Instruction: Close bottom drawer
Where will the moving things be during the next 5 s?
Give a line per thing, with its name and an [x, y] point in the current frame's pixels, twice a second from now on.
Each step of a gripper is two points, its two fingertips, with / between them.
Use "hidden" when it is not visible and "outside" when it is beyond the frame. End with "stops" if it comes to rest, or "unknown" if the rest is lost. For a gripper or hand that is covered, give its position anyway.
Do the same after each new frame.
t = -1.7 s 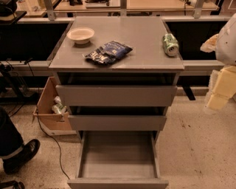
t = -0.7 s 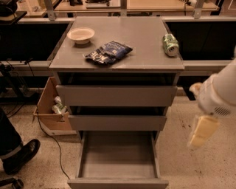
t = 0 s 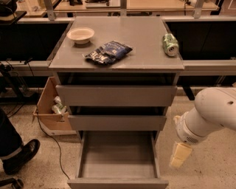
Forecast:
robot gripper: [173, 167]/[175, 119] [169, 172]/[173, 125] [161, 174]/[166, 131] [151, 176]/[156, 136] [143, 178]/[146, 143] [140, 181]/[144, 147] [136, 184]/[142, 152] [134, 184]/[141, 154] [132, 185]/[139, 155] [131, 185]/[135, 162] [130, 181]/[132, 165]

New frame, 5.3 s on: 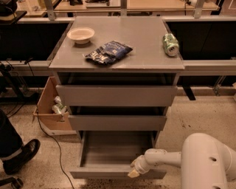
grey bottom drawer: [118, 154] [118, 152] [118, 149] stops
robot gripper: [129, 176]/[131, 165] [129, 170]/[131, 162] [130, 161]/[131, 154] [130, 153]/[131, 145] [129, 153]/[131, 142] [129, 153]/[132, 139] [129, 157]/[130, 151] [130, 161]/[131, 157] [130, 165]/[131, 162] [130, 168]/[130, 165] [129, 166]/[129, 164]

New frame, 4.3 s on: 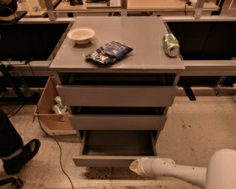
grey bottom drawer: [118, 147] [118, 147] [118, 147] [118, 146] [118, 143] [118, 141] [118, 140] [118, 139] [118, 138] stops
robot gripper: [130, 168]/[131, 165] [129, 167]/[130, 164] [128, 166]/[129, 163] [127, 163]/[128, 161] [124, 158]/[125, 155] [123, 154]/[124, 152] [121, 151]/[122, 148] [121, 149]/[122, 147] [121, 147]/[122, 145] [120, 146]/[121, 143] [120, 145]/[121, 142]

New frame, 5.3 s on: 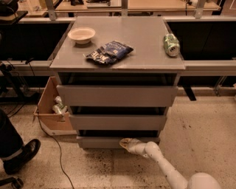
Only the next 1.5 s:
robot gripper: [119, 144]/[120, 142] [125, 147]/[125, 145] [136, 149]/[137, 147] [151, 150]/[152, 147]

